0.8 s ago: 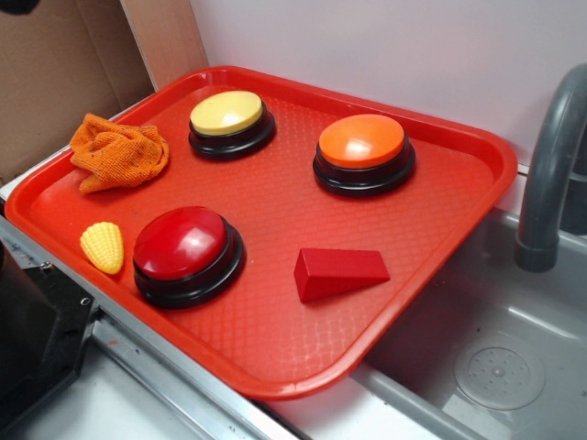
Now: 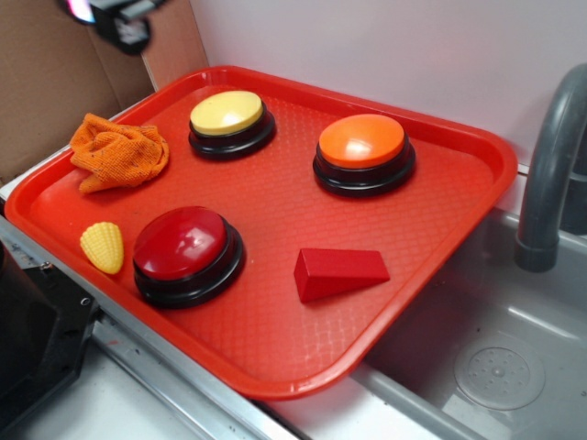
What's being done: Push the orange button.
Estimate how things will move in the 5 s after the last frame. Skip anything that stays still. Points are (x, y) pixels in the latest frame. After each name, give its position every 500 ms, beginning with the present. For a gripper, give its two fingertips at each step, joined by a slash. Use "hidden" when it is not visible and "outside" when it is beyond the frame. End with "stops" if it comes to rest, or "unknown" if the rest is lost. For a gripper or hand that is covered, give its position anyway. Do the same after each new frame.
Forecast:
robot's right gripper: (92, 31)/(132, 52) (222, 60)/(256, 87) (224, 89)/(260, 116) (224, 89)/(260, 115) (308, 87)/(356, 116) (325, 122)/(374, 149) (335, 132)/(384, 155) (304, 62)/(343, 94) (290, 42)/(328, 73) (286, 37)/(325, 68) (272, 30)/(313, 61)

